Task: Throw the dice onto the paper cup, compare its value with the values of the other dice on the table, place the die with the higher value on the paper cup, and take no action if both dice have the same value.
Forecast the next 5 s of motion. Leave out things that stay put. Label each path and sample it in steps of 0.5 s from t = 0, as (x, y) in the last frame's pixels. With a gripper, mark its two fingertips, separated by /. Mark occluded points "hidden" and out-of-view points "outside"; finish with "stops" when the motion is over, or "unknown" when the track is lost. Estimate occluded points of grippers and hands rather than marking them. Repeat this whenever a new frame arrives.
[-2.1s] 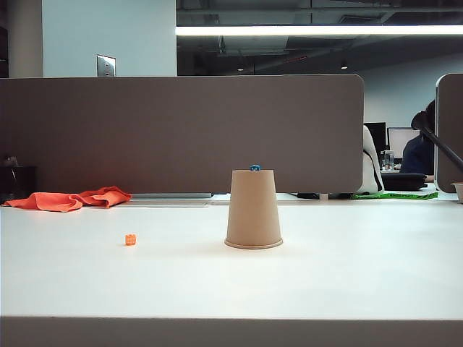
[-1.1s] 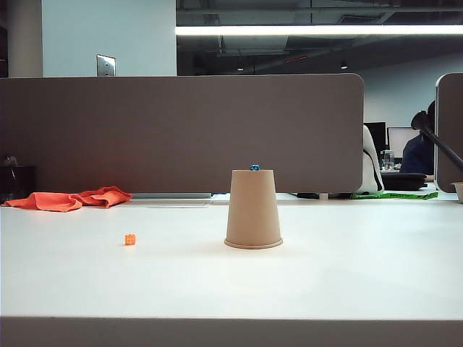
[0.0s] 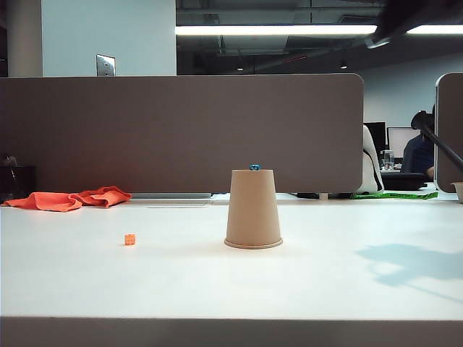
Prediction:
robot's left gripper: outside outside (26, 146)/(27, 146) stops
robot's right gripper: (372, 41)/(374, 41) (303, 69)/(305, 69) (273, 92)/(275, 93) (254, 113)/(256, 113) (256, 145)/(264, 145) (248, 142)/(259, 142) (242, 158)/(253, 157) (245, 169)/(255, 167) (247, 170)/(257, 167) (250, 171)/(257, 170) (252, 172)/(257, 171)

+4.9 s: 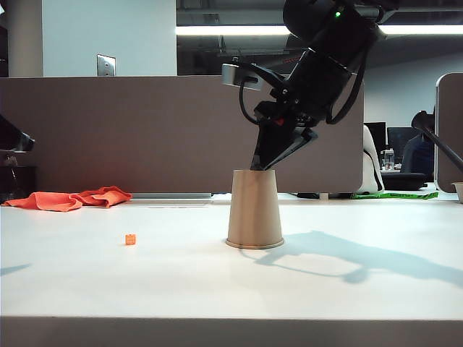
blue die: hidden hidden (273, 154) (305, 162) (331, 184) (331, 216) (393, 223) (437, 225) (441, 225) stops
robot's right gripper: (252, 172)/(257, 171) (251, 170)/(256, 169) (266, 148)/(271, 146) (301, 155)/(308, 153) (320, 185)/(327, 185) (318, 195)/(331, 196) (320, 191)/(332, 191) (357, 189)/(371, 187) (405, 173)/(417, 172) (416, 177)/(429, 177) (436, 178)/(438, 178)

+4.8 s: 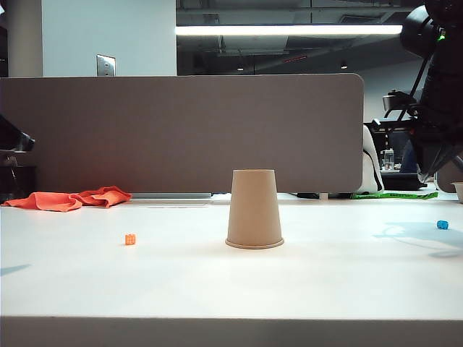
robot's left gripper: (28, 145)/(30, 145) (28, 145)/(30, 145) (28, 145)/(30, 145) (31, 135)/(32, 135) (47, 135)/(48, 135) (85, 192)/(92, 195) (96, 193)/(105, 202) (118, 201)/(129, 212) (123, 218)/(133, 229) (130, 223)/(140, 233) (132, 226)/(141, 236)
robot's right gripper: (422, 179)/(425, 179) (458, 135)/(460, 135) outside outside outside outside outside outside stops

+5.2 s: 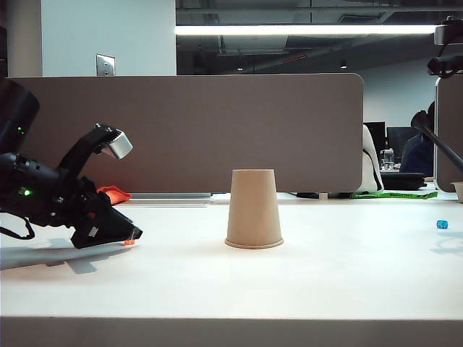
robot's left gripper: (135, 229)/(145, 238) (135, 233)/(145, 242) (135, 233)/(145, 242) (136, 235)/(145, 244) (137, 232)/(147, 241) (137, 235)/(146, 243) (136, 239)/(145, 247) (138, 242)/(143, 245) (151, 209)/(156, 212) (149, 203)/(161, 206) (145, 227)/(155, 233)

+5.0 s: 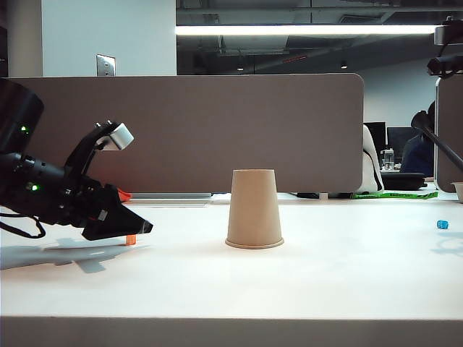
orange die: (131, 239) (131, 239) hidden hidden hidden hidden (219, 133) (238, 137) (247, 152) (247, 154) (246, 165)
robot's left gripper: (145, 227)/(155, 233) (138, 235)/(149, 242) (135, 239)/(146, 247) (137, 242)/(143, 246) (142, 237)/(145, 239) (162, 180)/(165, 181) (222, 132)/(225, 132) (256, 132)/(259, 132) (256, 150)/(260, 150) stops

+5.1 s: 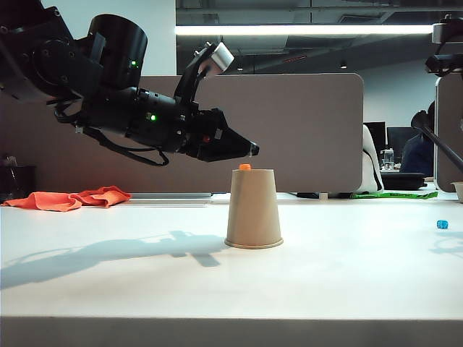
robot's left gripper: (256, 149)/(262, 150) (253, 118)/(259, 119) (178, 59)/(179, 59) (106, 34)/(107, 34) (41, 23)/(43, 23) outside outside outside outside outside outside

